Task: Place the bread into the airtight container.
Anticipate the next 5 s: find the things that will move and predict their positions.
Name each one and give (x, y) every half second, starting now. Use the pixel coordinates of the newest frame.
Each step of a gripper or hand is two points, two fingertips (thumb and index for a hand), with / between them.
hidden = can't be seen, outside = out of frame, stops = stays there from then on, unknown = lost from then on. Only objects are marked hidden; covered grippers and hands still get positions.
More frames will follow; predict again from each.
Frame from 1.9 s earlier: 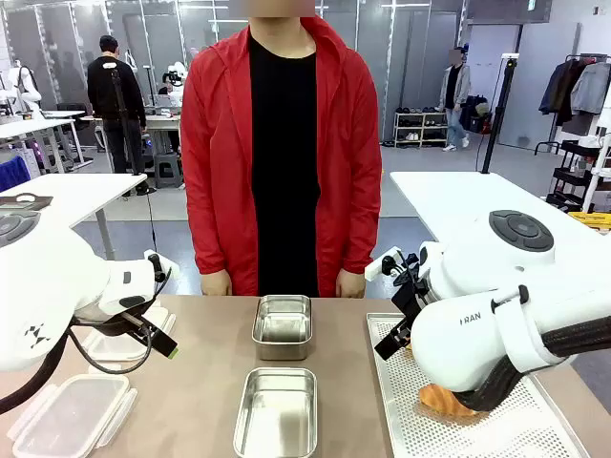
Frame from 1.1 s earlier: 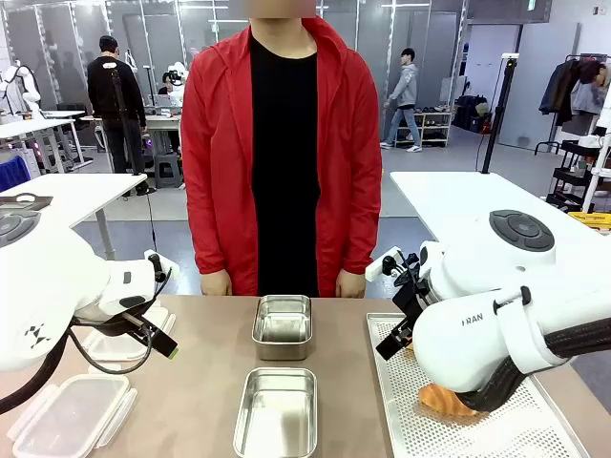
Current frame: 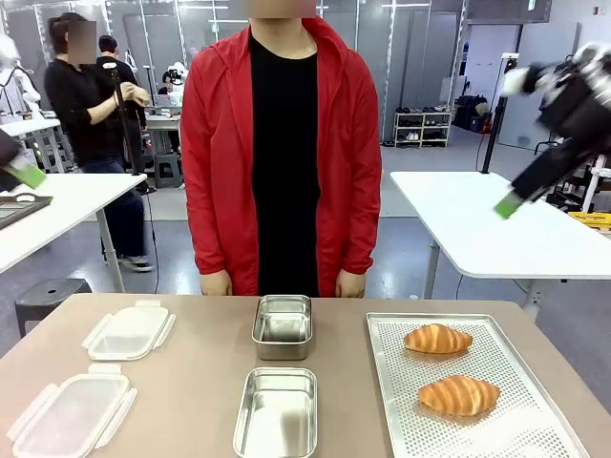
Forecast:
robot's left gripper: (49, 191)/(29, 192) outside outside outside stops
robot's right gripper: (533, 198)/(507, 211) outside outside outside (605, 176)/outside (521, 262)/(552, 302) (490, 331)/(509, 374) (471, 349)/(485, 390) (461, 365)/(473, 404) (456, 375)/(467, 414) (452, 383)/(463, 419)

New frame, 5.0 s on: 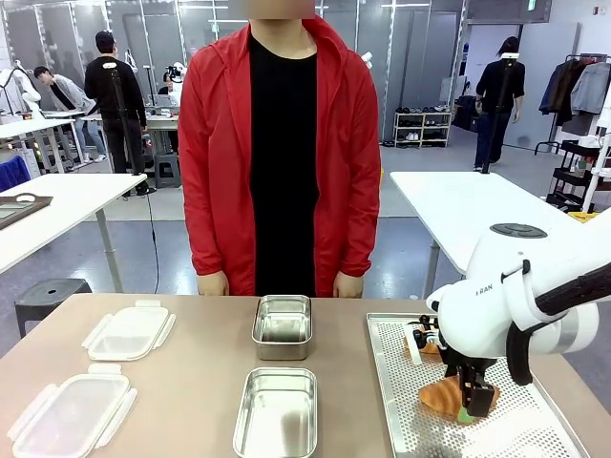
large croissant: (459, 395) (460, 398) (455, 373) (451, 347) (380, 347) (310, 346) (297, 347) (298, 352) (297, 378) (294, 400) (281, 413)
robot's right gripper: (452, 383)/(463, 419) (454, 393)/(460, 413) (458, 391)/(464, 409) (444, 345)/(449, 362) (362, 329)/(362, 348) (297, 337)/(292, 356) (293, 340)/(288, 359) (299, 344)/(292, 363) (314, 370)/(293, 381) (301, 394)/(277, 394) (296, 405)/(264, 404)

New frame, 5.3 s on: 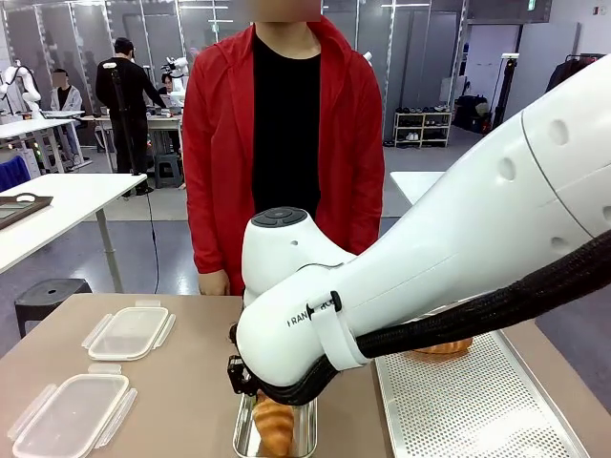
large translucent plastic lid: (73, 417) (73, 417) (73, 417) (73, 417) (73, 417) (73, 417) (73, 417) (85, 412) (146, 385) (206, 359) (271, 390)
hand on the left: (228, 296)/(221, 304) (229, 296)/(222, 304) (230, 295)/(223, 304) (232, 294)/(225, 303) (236, 294)/(230, 302) (244, 293)/(238, 301) (241, 293)/(234, 301) (200, 295)/(191, 307) (189, 303)/(179, 318) (178, 311)/(166, 329) (229, 374)/(217, 391)
hand on the right: outside outside outside outside outside outside (353, 293)/(355, 302) (354, 291)/(342, 304) (342, 326)/(330, 352) (331, 360)/(318, 399) (319, 384)/(328, 406)
robot's right gripper: (296, 405)/(250, 404) (297, 406)/(246, 404) (298, 407)/(247, 406) (299, 406)/(247, 405) (299, 406)/(247, 405) (315, 365)/(262, 368) (396, 288)/(340, 293) (576, 232)/(528, 240) outside stops

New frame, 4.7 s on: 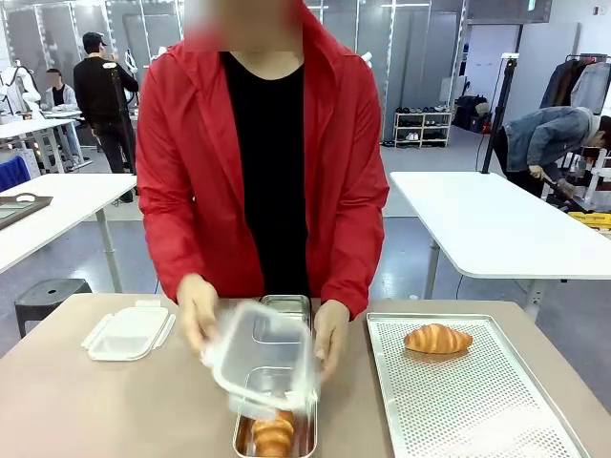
large translucent plastic lid: (263, 359) (276, 411) stops
hand on the left: (214, 339)/(204, 356) (240, 397)/(225, 415) (245, 400)/(233, 422) (251, 436)/(229, 444) (256, 456)/(227, 456) (208, 358)/(202, 384) (221, 281)/(218, 298) (234, 278)/(230, 291) (246, 275)/(243, 284) (221, 274)/(217, 281) (232, 280)/(229, 287)
hand on the right: (320, 356)/(321, 380) (318, 403)/(333, 423) (312, 400)/(324, 424) (288, 394)/(296, 411) (272, 391)/(279, 402) (358, 280)/(364, 296) (377, 284)/(379, 292) (352, 286)/(354, 294) (328, 287)/(330, 295) (323, 281)/(326, 290) (317, 282)/(319, 291)
robot's right gripper: outside outside outside outside outside (517, 215)/(498, 231) (581, 202)/(559, 215) outside outside (525, 227)/(534, 264) (457, 262)/(470, 294)

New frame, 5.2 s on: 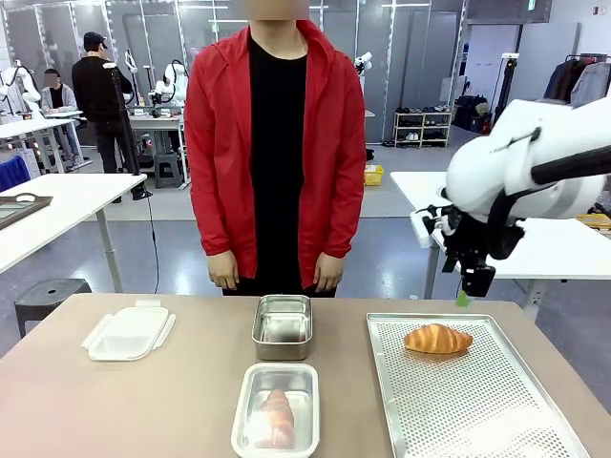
small croissant: (438, 339) (438, 339) (438, 339) (438, 339) (438, 339) (438, 339) (438, 339) (439, 335) (448, 306) (445, 288) (438, 272)
hand on the right: (315, 282)/(317, 292) (325, 283)/(328, 292) (326, 283)/(329, 291) (326, 282)/(329, 291) (326, 281)/(328, 290) (327, 281)/(329, 290) (327, 282)/(330, 291) (326, 283)/(328, 291) stops
robot's right gripper: (448, 272)/(461, 302) (444, 288)/(456, 317) (444, 286)/(455, 315) (434, 303)/(445, 333) (435, 320)/(445, 349) (435, 324)/(444, 353) (434, 336)/(439, 352) (437, 335)/(440, 346) (444, 312)/(446, 318) (452, 285)/(454, 291) (436, 277)/(438, 283)

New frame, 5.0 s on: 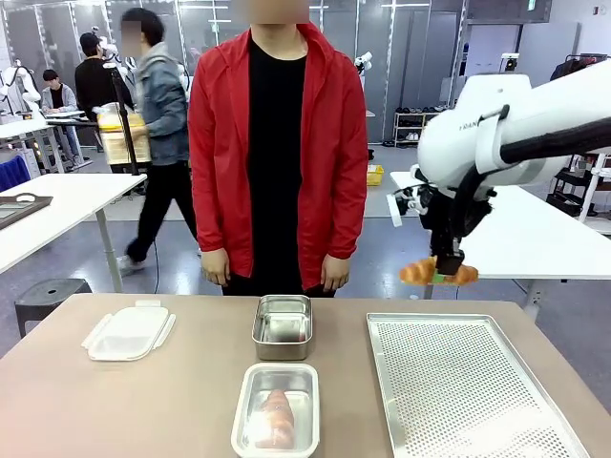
small croissant: (438, 272) (356, 268) (286, 278) (281, 283) (285, 287) (286, 297) (281, 312) (275, 320) (274, 328) stops
robot's right gripper: (436, 277)/(438, 283) (343, 271)/(342, 276) (285, 284)/(281, 289) (282, 285)/(278, 290) (283, 282)/(276, 286) (296, 298)/(287, 298) (289, 319)/(269, 320) (289, 324)/(260, 326) (299, 319)/(262, 321) stops

